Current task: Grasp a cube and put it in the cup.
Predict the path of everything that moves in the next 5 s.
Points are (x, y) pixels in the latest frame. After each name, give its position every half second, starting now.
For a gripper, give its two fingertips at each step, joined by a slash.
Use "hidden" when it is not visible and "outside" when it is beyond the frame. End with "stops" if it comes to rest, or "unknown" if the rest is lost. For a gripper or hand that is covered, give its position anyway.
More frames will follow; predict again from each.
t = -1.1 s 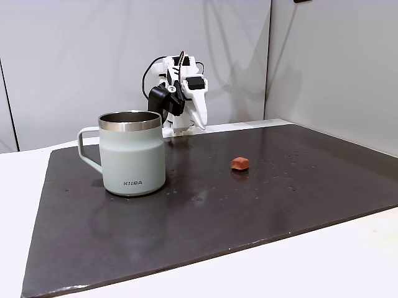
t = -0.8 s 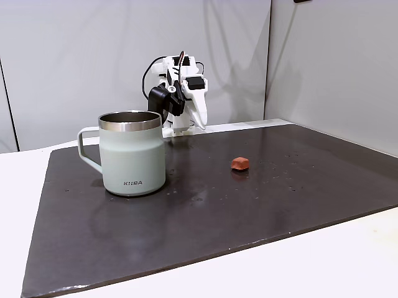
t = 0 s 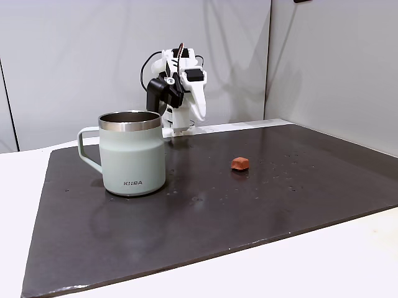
gripper: (201, 121)/(201, 121) (213, 100)/(213, 100) (225, 105)/(225, 105) (240, 109)/(240, 109) (247, 113)/(247, 113) (240, 118)/(244, 117) (236, 125)/(250, 126) (230, 142)/(242, 147) (232, 154)/(245, 161) (232, 162)/(246, 171) (233, 169)/(247, 178)

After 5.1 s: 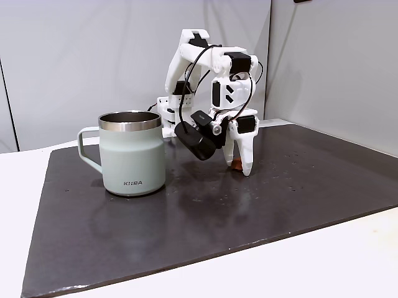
small red cube: (240, 163) (239, 163) (240, 157) (245, 133) (249, 96) (208, 74) (176, 83) (143, 92) (123, 97) hidden hidden
gripper: (233, 169)/(246, 177) (233, 167)/(239, 171) (235, 163)/(239, 165) (240, 136)/(244, 137) (241, 103)/(245, 102) (202, 84)/(204, 81) (137, 69)/(134, 65) (122, 93)/(119, 91) (116, 107)/(113, 105) (116, 110)/(108, 105) (116, 110)/(105, 103)

